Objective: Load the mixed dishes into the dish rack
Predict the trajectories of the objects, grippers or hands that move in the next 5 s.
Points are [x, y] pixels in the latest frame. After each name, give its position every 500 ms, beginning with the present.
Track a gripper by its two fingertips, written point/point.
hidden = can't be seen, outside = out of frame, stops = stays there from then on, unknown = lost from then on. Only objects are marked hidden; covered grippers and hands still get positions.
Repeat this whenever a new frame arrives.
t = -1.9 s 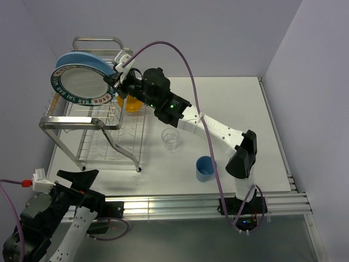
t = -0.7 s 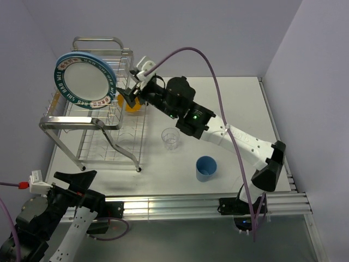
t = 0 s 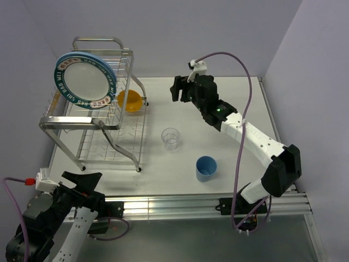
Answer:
clear drinking glass: [171, 139] [171, 139] [171, 139] [171, 139] [170, 138] [171, 137] [173, 138] [174, 138] [180, 132] [182, 135] [183, 136]
robot's left gripper: [90, 184]/[100, 173] [94, 182]/[109, 175] [100, 180]/[116, 175] [94, 174]/[111, 167] [82, 174]/[100, 165] [67, 147]/[85, 141] [64, 122]/[81, 111] [58, 94]/[75, 88] [45, 57]/[66, 56] [99, 105]/[113, 100] [101, 119]/[118, 127]
robot's right gripper: [170, 88]/[186, 86] [174, 122]/[187, 121] [174, 132]/[186, 132] [171, 139]/[182, 138] [178, 134]/[178, 134] [180, 133]/[180, 133] [183, 134]/[183, 134] [182, 133]/[182, 133] [190, 128]/[190, 128] [190, 131]/[190, 131] [191, 133]/[191, 133]

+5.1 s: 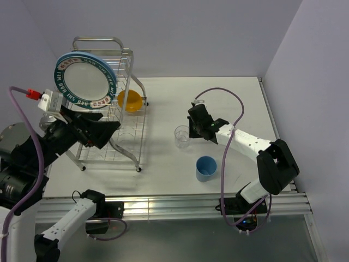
clear drinking glass: [183, 136] [184, 131] [183, 127] [181, 124] [179, 120] [173, 113] [169, 111] [164, 113] [164, 115] [161, 122] [146, 117]
robot's left gripper: [102, 114]/[119, 122] [90, 98]/[113, 100] [93, 95]/[116, 97] [93, 97]/[116, 99] [110, 95]/[129, 103] [130, 99]/[144, 107] [148, 103]/[166, 110] [149, 102]/[168, 107] [162, 111]/[164, 111] [165, 109]/[167, 110] [123, 96]/[125, 99]
robot's right gripper: [191, 133]/[191, 133] [193, 128]/[193, 128] [192, 125]/[192, 125] [197, 123]/[197, 123] [191, 115]/[191, 115] [187, 113]/[187, 113] [179, 103]/[179, 103] [176, 107]/[176, 107] [170, 111]/[182, 108] [175, 120]/[192, 121] [192, 106]/[192, 118]

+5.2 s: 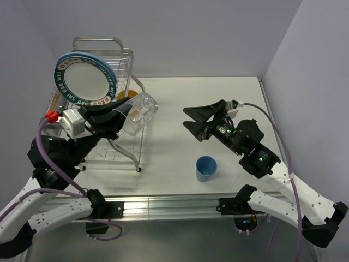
clear drinking glass: [139, 113] [139, 118] [145, 116] [143, 115] [148, 109] [157, 102] [148, 105] [135, 110] [127, 113] [123, 116] [123, 119]
robot's left gripper: [129, 99]/[132, 101] [130, 103]/[133, 106] [136, 101]/[138, 104] [137, 101]/[139, 104] [126, 90]/[146, 112] [100, 90]/[122, 105] [88, 89]/[109, 97] [93, 89]/[115, 96] [91, 93]/[112, 100] [84, 95]/[104, 103] [83, 96]/[103, 105]
robot's right gripper: [185, 108]/[184, 121] [183, 102]/[177, 114] [160, 102]/[153, 114] [148, 101]/[144, 112] [146, 101]/[145, 109] [168, 88]/[175, 93] [143, 111]/[155, 108] [129, 107]/[140, 101] [123, 115]/[133, 108] [120, 117]/[130, 109] [121, 121]/[134, 111]

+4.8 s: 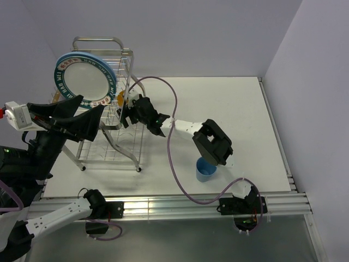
robot's left gripper: [82, 96]/[102, 104] [84, 97]/[103, 106] [87, 98]/[107, 107] [90, 99]/[109, 108] [86, 101]/[104, 110] [86, 102]/[104, 111] [85, 102]/[102, 113] [85, 103]/[102, 113] [85, 105]/[103, 115] [85, 106]/[103, 116] [82, 108]/[99, 118]
robot's right gripper: [120, 119]/[133, 108] [121, 121]/[134, 111] [116, 109]/[131, 105] [117, 98]/[133, 99] [123, 111]/[139, 111] [120, 108]/[137, 109] [121, 109]/[134, 109] [121, 110]/[134, 109] [121, 116]/[133, 110] [114, 120]/[124, 111] [113, 119]/[123, 108]

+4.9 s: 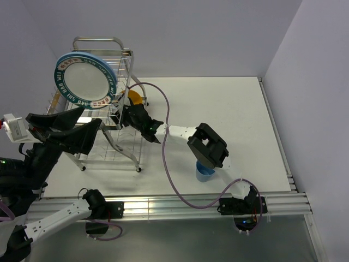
blue plastic cup: [206, 169] [206, 169] [206, 169] [206, 169] [206, 169] [206, 169] [206, 169] [206, 169] [200, 158] [189, 148] [180, 147]
robot's left gripper: [82, 108]/[99, 118] [81, 108]/[98, 119] [81, 108]/[98, 119] [82, 108]/[98, 119] [86, 110]/[103, 119] [101, 113]/[117, 122] [134, 124]/[148, 132] [145, 128]/[158, 136] [158, 134]/[170, 141] [168, 141]/[181, 148] [170, 140]/[177, 143]
robot's right gripper: [113, 118]/[122, 108] [114, 119]/[124, 109] [113, 120]/[125, 108] [118, 127]/[130, 114] [121, 128]/[133, 115] [138, 124]/[156, 118] [194, 139]/[212, 144] [207, 159]/[223, 166] [211, 165]/[212, 166] [191, 145]/[192, 145] [187, 146]/[188, 146]

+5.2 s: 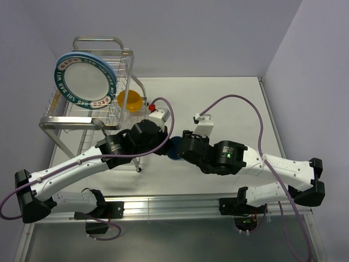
blue plastic cup: [177, 148] [177, 143] [169, 134] [167, 135] [166, 136] [169, 132] [178, 116] [162, 114] [148, 131] [137, 132] [128, 127]
robot's left gripper: [171, 144]/[171, 144] [166, 136]/[166, 136] [154, 127]/[154, 128] [152, 128]/[152, 129] [152, 128]/[152, 128] [149, 120]/[161, 137] [136, 124]/[148, 143] [106, 109]/[113, 122] [95, 110]/[100, 119] [100, 113]/[105, 123] [96, 116]/[100, 126]
robot's right gripper: [181, 146]/[192, 146] [197, 148]/[211, 151] [195, 135]/[198, 144] [185, 121]/[184, 133] [181, 119]/[179, 129] [181, 120]/[180, 128] [196, 98]/[200, 104] [161, 110]/[173, 106] [140, 129]/[150, 118] [130, 133]/[139, 121] [116, 125]/[125, 113]

